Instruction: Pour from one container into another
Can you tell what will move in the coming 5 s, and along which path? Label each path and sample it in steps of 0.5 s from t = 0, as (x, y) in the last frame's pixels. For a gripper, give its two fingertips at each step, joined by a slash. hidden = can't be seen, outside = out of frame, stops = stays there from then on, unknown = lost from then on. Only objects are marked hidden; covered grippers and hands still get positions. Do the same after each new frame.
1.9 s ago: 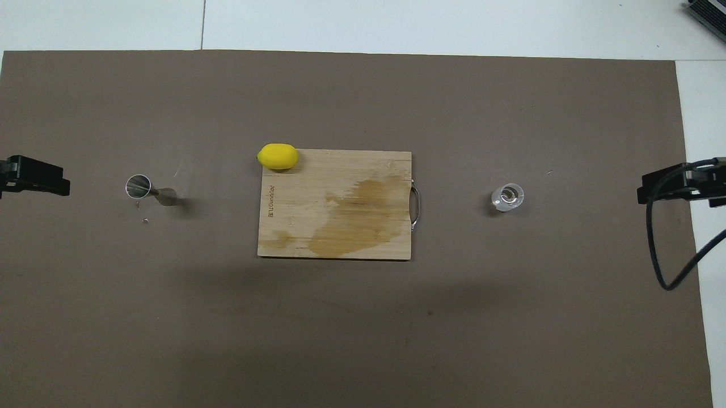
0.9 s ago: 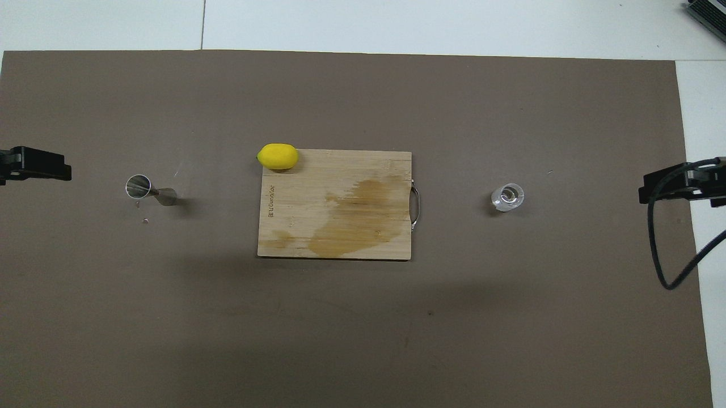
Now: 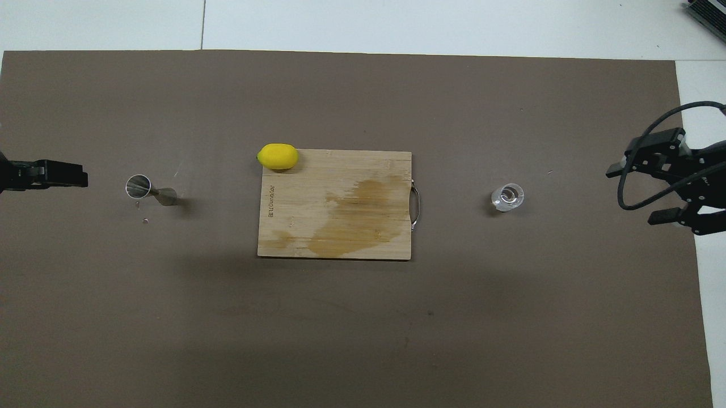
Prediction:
left gripper: (87, 178)/(84, 181) (80, 188)/(76, 190) (77, 191)/(73, 194) (91, 191)/(84, 194) (90, 184)/(92, 197) (87, 169)/(100, 199) (113, 164)/(114, 199) (104, 152)/(106, 194) (113, 163)/(115, 206) (127, 172)/(131, 215) (132, 176)/(142, 221)
right gripper: (606, 172)/(649, 220) (597, 174)/(623, 227) (587, 172)/(599, 228) (564, 173)/(572, 222) (542, 174)/(547, 219) (528, 173)/(530, 216) (518, 176)/(520, 219) (516, 177)/(518, 220) (516, 177)/(518, 220) (516, 177)/(518, 220) (508, 179)/(512, 222)

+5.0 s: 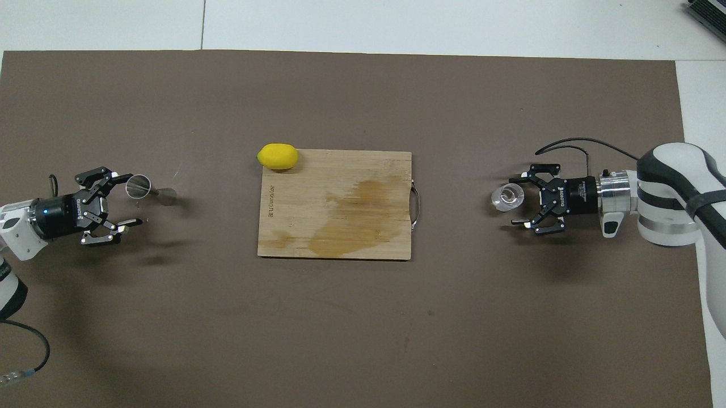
steel jigger: (149, 190) (149, 190) (149, 190) (149, 190) (149, 190) (150, 190) (156, 189) (164, 188) (191, 199) (243, 202) (303, 189)
clear shot glass: (507, 197) (507, 197) (507, 197) (507, 197) (507, 198) (506, 202) (507, 201) (513, 191) (527, 178) (521, 175) (492, 179)
left gripper: (132, 176)/(142, 221) (133, 172)/(143, 216) (134, 167)/(144, 212) (135, 167)/(146, 210) (139, 170)/(148, 204) (143, 172)/(151, 199) (150, 171)/(157, 198) (158, 169)/(164, 198) (187, 180)/(191, 210) (240, 182)/(244, 213) (300, 169)/(308, 199)
right gripper: (508, 179)/(512, 222) (506, 180)/(509, 223) (504, 180)/(506, 223) (503, 181)/(505, 222) (501, 183)/(503, 220) (499, 188)/(500, 215) (499, 188)/(500, 215) (505, 179)/(506, 205) (517, 165)/(518, 193) (511, 161)/(513, 191) (481, 165)/(484, 196)

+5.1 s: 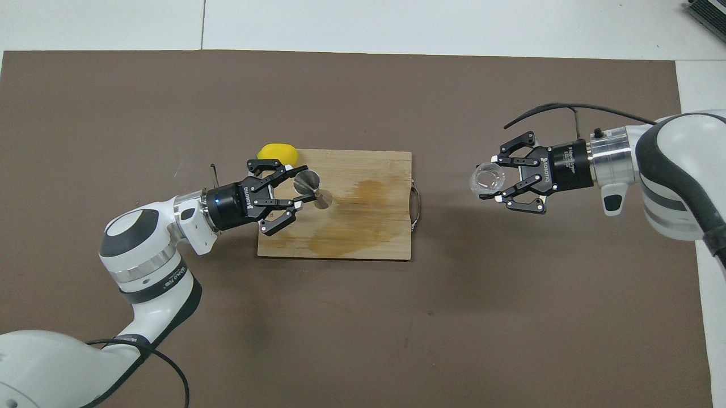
steel jigger: (311, 187) (349, 192) (362, 197) stops
clear shot glass: (488, 179) (472, 172) (474, 168) (466, 173) (444, 180) (418, 183) (402, 188) (396, 187) (385, 191) stops
left gripper: (307, 168)/(315, 197) (348, 176)/(358, 202) (361, 182)/(372, 208) (360, 182)/(371, 210) (358, 182)/(370, 209) (356, 180)/(369, 212) (347, 176)/(366, 220) (334, 178)/(353, 221) (300, 179)/(317, 224) (250, 185)/(262, 232) (202, 196)/(209, 246)
right gripper: (476, 165)/(480, 196) (462, 158)/(463, 189) (465, 154)/(465, 185) (457, 161)/(457, 191) (434, 167)/(436, 197) (411, 171)/(412, 201) (395, 175)/(396, 205) (389, 174)/(389, 204) (379, 179)/(380, 208) stops

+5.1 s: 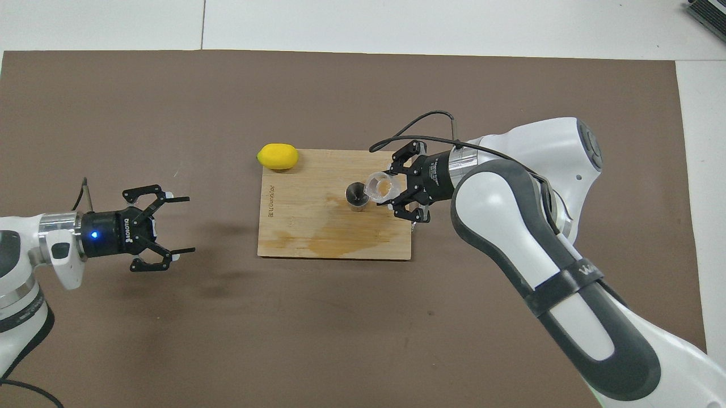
left gripper: (189, 198)/(195, 249) (134, 197)/(130, 255) (78, 187)/(73, 248) (37, 193)/(45, 253) (12, 204)/(38, 254) (5, 222)/(39, 249) (13, 247)/(31, 252) (21, 256)/(32, 260) (22, 246)/(32, 249) (26, 212)/(35, 216) (32, 192)/(39, 196)

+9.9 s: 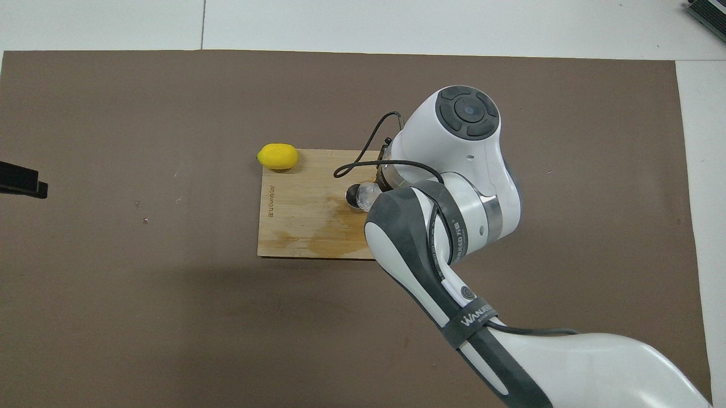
clear shot glass: (370, 196) (370, 196) (372, 182) (385, 167) (417, 154) (452, 158) (482, 166) (505, 180) (501, 184) (502, 187) (503, 192)
left gripper: (42, 187)/(48, 190) (42, 187)/(48, 190) (42, 187)/(48, 190) (42, 187)/(48, 190) (44, 187)/(50, 190) (50, 185)/(56, 189) (56, 184)/(61, 188) stops
right gripper: (374, 181)/(374, 212) (374, 181)/(374, 211) (374, 168)/(372, 200) (384, 153)/(382, 185) (413, 140)/(411, 173) (446, 143)/(443, 174) (476, 151)/(472, 180) (499, 166)/(495, 193) (494, 171)/(491, 197) (497, 173)/(493, 199) (497, 179)/(493, 204)

